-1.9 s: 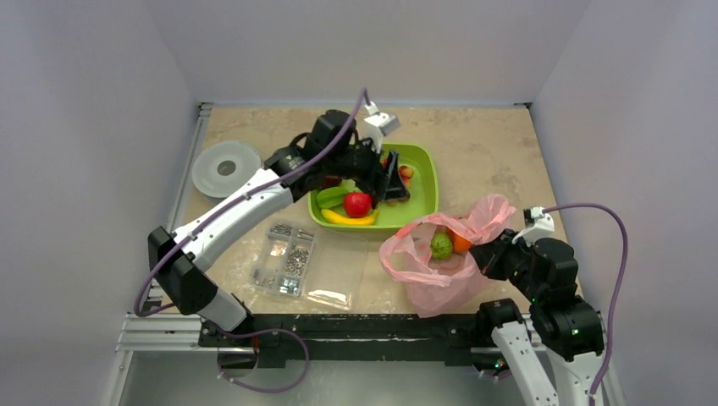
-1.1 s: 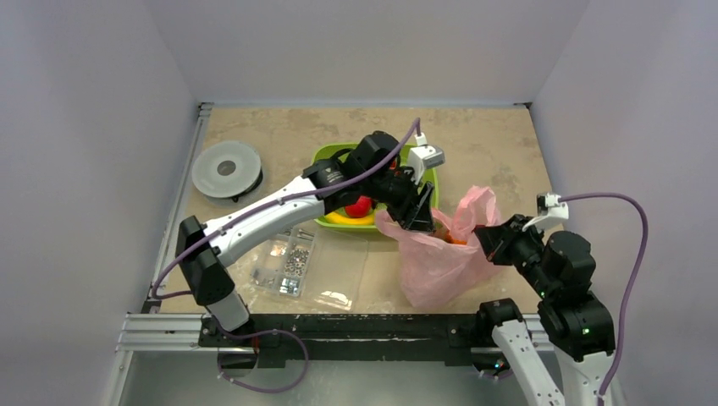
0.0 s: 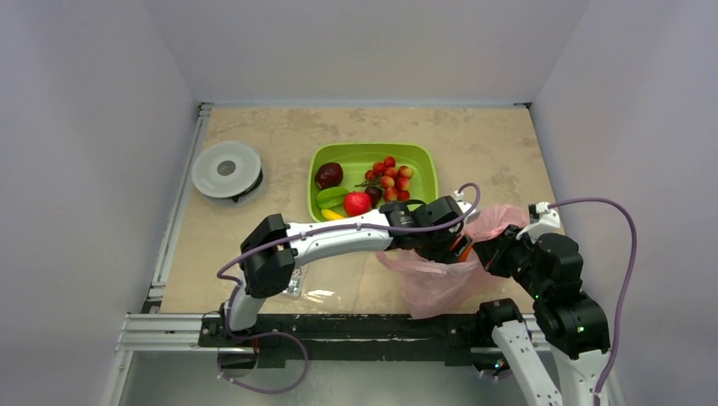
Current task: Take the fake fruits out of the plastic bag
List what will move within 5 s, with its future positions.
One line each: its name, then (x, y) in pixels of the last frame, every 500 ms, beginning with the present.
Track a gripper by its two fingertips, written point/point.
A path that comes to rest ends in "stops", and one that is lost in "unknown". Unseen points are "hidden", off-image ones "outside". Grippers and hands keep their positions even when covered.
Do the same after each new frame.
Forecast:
robot's left gripper: (436, 256)/(452, 270) (431, 249)/(452, 265) (434, 257)/(442, 264) (446, 252)/(451, 255) (435, 239)/(439, 243) (439, 259)/(452, 273) (411, 294)/(423, 312) (424, 258)/(441, 278) (433, 240)/(453, 264) (434, 246)/(446, 261) (440, 248)/(442, 250)
robot's right gripper: (476, 245)/(476, 245) (476, 245)/(476, 245) (475, 246)/(475, 246) (475, 247)/(475, 247) (475, 246)/(475, 246) (469, 252)/(469, 252) (466, 272)/(466, 272) (463, 272)/(463, 272) stops

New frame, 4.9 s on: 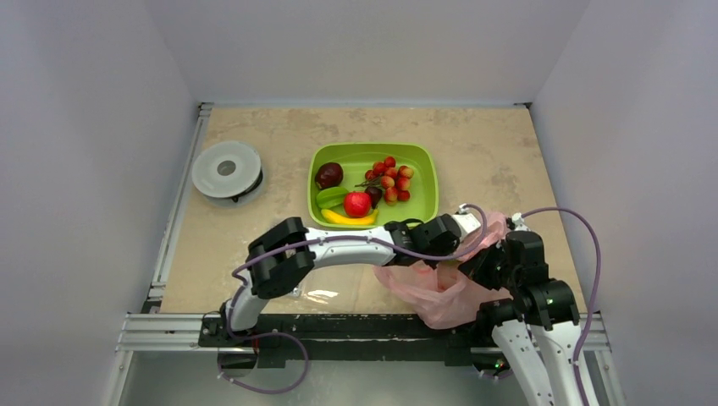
pink plastic bag: (444, 274) (444, 272) (447, 274) (445, 272) (445, 270) (445, 267) (445, 267) (448, 262) (451, 257) stops
bumpy round green fruit: (451, 259) (441, 262) (438, 259) (438, 262) (446, 263) hidden (457, 246) (445, 234) (419, 200) hidden (355, 170)
robot's left gripper: (440, 251)/(442, 254) (437, 238)/(451, 256) (431, 253)/(447, 274) (443, 248)/(451, 257) (436, 245)/(453, 264) (432, 252)/(447, 269) (436, 249)/(450, 266) (434, 243)/(448, 261) (407, 199)/(425, 214) (356, 158)/(378, 164) (339, 163)/(358, 169)
robot's right gripper: (461, 267)/(461, 267) (462, 264)/(462, 264) (459, 276)/(459, 276) (459, 276)/(459, 276) (458, 272)/(458, 272) (457, 266)/(457, 266) (458, 265)/(458, 265) (463, 257)/(463, 257) (472, 248)/(472, 248) stops

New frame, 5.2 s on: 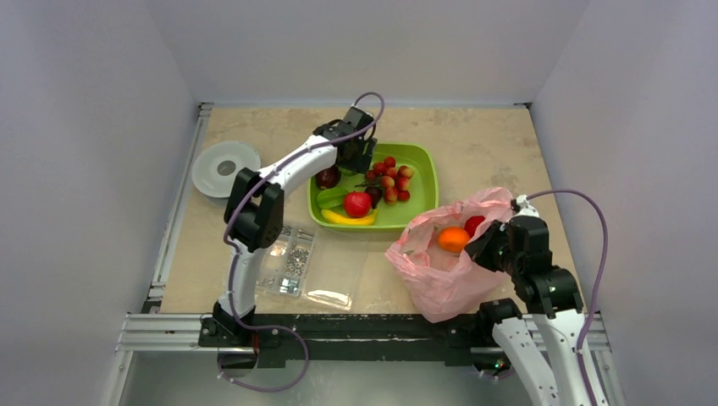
fake orange: (453, 239) (452, 239) (451, 240) (457, 241) (458, 239) (458, 238) (458, 239) (462, 237) (425, 226) (380, 189) (349, 178)
robot's left gripper: (339, 164)/(362, 171) (356, 171)/(372, 175) (412, 237)/(417, 244) (444, 252)/(449, 258) (443, 234)/(459, 248) (440, 230)/(462, 246) (453, 234)/(457, 237) (448, 234)/(453, 239) (411, 228)/(416, 233) (360, 184)/(367, 186) (334, 175)/(354, 175)
robot's right gripper: (467, 247)/(467, 247) (458, 252)/(458, 252) (455, 264)/(455, 264) (459, 270)/(459, 270) (460, 269)/(460, 269) (460, 267)/(460, 267) (460, 266)/(460, 266) (467, 260)/(467, 260) (473, 257)/(473, 257) (473, 257)/(473, 257) (460, 238)/(460, 238)

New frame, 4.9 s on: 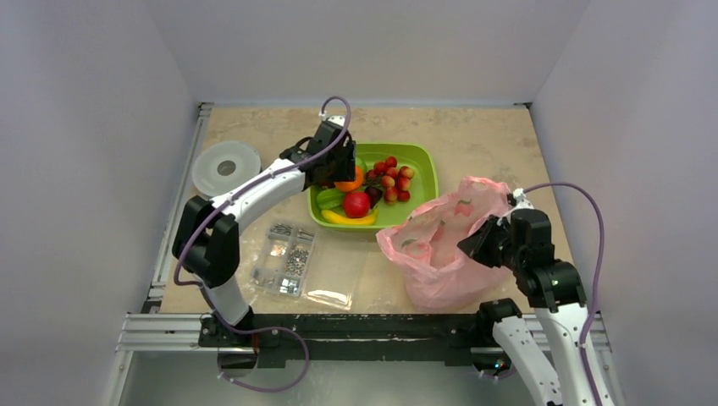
pink plastic bag: (445, 247) (451, 224) (447, 243) (442, 254) (440, 254) (447, 239) (450, 230) (432, 268) stops
robot's left gripper: (335, 175)/(353, 175) (348, 169)/(370, 170) (391, 186)/(405, 195) (389, 173)/(405, 186) (439, 238)/(449, 254) (437, 269)/(445, 281) (425, 239)/(427, 242) (394, 278)/(404, 303) (425, 239)/(430, 246) (416, 251)/(422, 257) (408, 256)/(427, 275)
robot's right gripper: (460, 244)/(460, 244) (476, 196)/(476, 196) (467, 237)/(471, 238) (470, 232)/(503, 244) (478, 206)/(514, 216) (486, 171)/(486, 171) (498, 168)/(498, 168) (469, 240)/(469, 241) (470, 242)/(470, 242) stops

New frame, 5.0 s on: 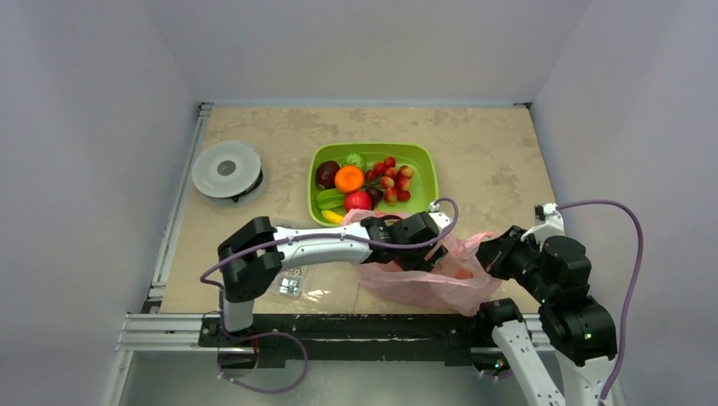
pink plastic bag: (429, 268) (423, 270) (423, 272) (422, 270) (427, 267) (457, 262) (472, 257) (477, 254) (488, 249) (492, 254) (496, 259)
fake red apple: hidden hidden hidden hidden (388, 172) (367, 165) (369, 166) (372, 179) stops
robot's left gripper: (408, 255)/(427, 274) (399, 272)/(418, 292) (393, 274)/(408, 291) (421, 225)/(439, 242) (383, 151)/(405, 162) (346, 145)/(369, 148) (366, 155)/(386, 158) (362, 157)/(391, 163) (357, 153)/(385, 159) (306, 169)/(334, 184) (249, 177)/(282, 197)
robot's right gripper: (473, 246)/(473, 246) (476, 247)/(476, 247) (476, 248)/(476, 248) (475, 248)/(475, 248) (487, 239)/(487, 239) (535, 209)/(535, 209) (554, 198)/(554, 198) (562, 191)/(562, 191) (579, 183)/(588, 188) (567, 170)/(609, 199) (587, 200)/(629, 221)

